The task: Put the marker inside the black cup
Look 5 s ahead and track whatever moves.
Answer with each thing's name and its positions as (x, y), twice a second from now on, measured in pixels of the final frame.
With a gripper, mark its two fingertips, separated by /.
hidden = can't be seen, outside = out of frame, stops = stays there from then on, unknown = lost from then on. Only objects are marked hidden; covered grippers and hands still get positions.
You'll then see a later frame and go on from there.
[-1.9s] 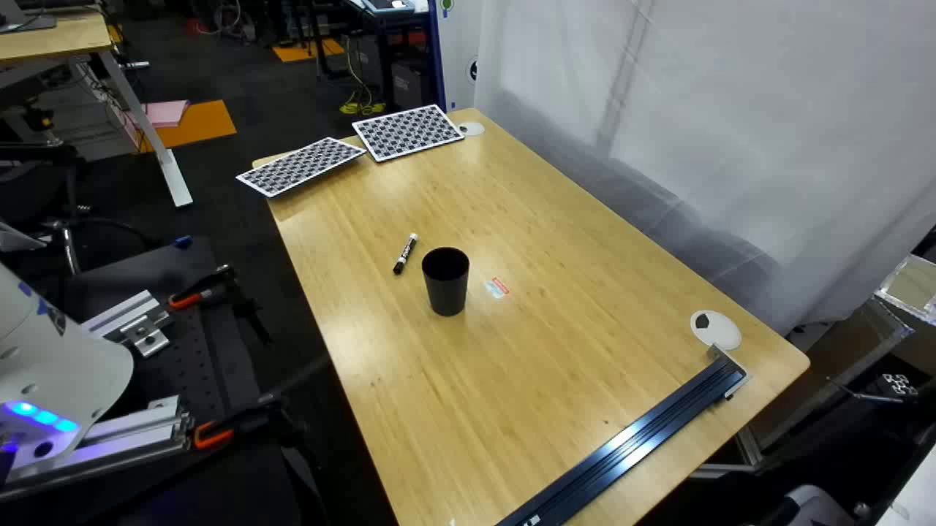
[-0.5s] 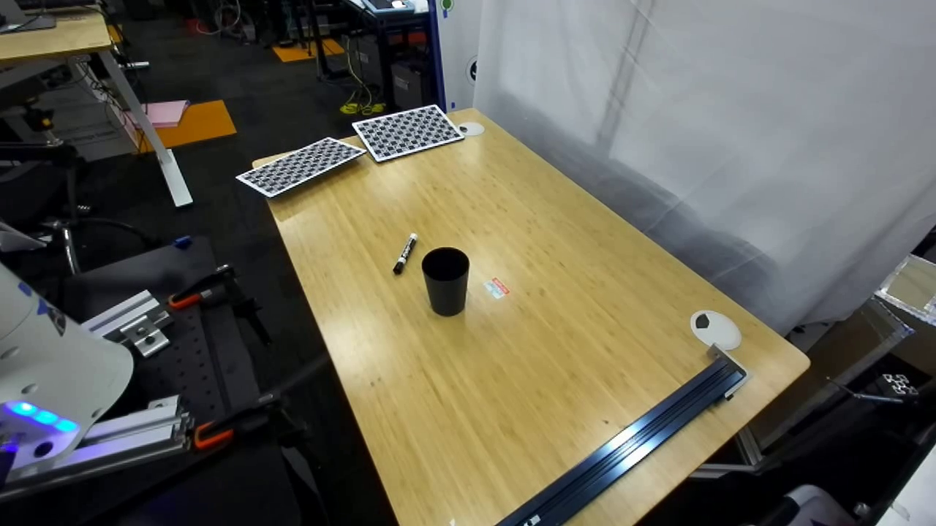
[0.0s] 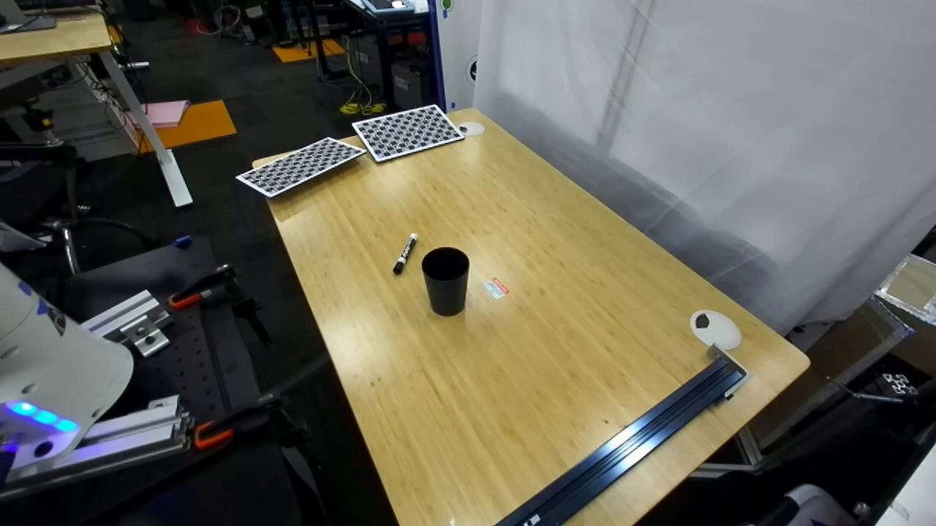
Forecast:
gripper: (269, 31)/(250, 6) (278, 75)/(252, 51) (295, 126)/(269, 102) (310, 164)/(284, 141) (377, 223)/(350, 202) (424, 222)/(397, 205) (417, 220)/(385, 202) (404, 236)/(369, 216) (402, 240)/(367, 222) (404, 248)/(369, 232) (419, 249)/(384, 235)

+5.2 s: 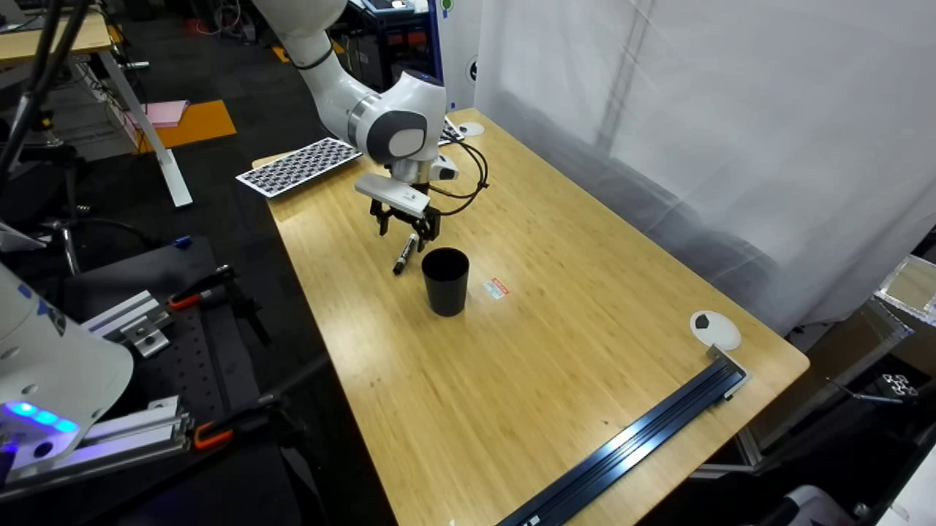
black and white marker: (405, 254) (405, 254) (405, 254) (405, 254) (406, 254) (409, 254) (416, 253) (423, 252) (427, 252) (431, 237) (427, 221)
gripper: (419, 248)/(384, 234) (419, 248)/(384, 234) (419, 248)/(384, 234) (417, 254)/(382, 240) (423, 264)/(388, 254) (424, 263)/(406, 260) (421, 262)/(413, 261) (426, 259)/(418, 258) (433, 260)/(426, 259) (437, 242)/(429, 240) (434, 220)/(425, 218)

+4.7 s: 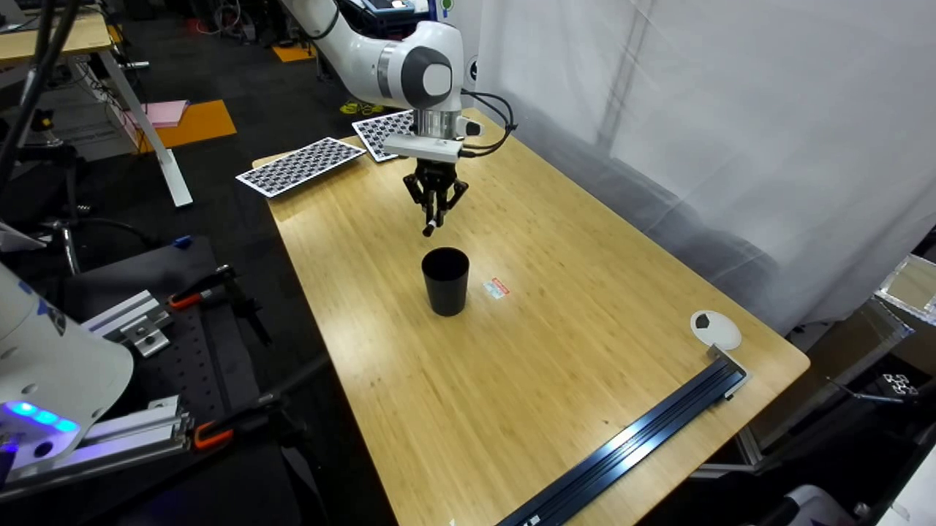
black and white marker: (433, 221) (422, 222) (414, 227) (415, 241) (422, 255) (429, 258) (435, 265) hidden hidden hidden hidden
gripper: (439, 225)/(431, 223) (426, 225)/(418, 223) (419, 228)/(410, 228) (419, 250)/(409, 249) (422, 266)/(412, 266) (433, 260)/(423, 260) (436, 263)/(426, 264) (450, 260)/(415, 262) (466, 233)/(421, 236) (470, 215)/(427, 214) (463, 205)/(425, 196)

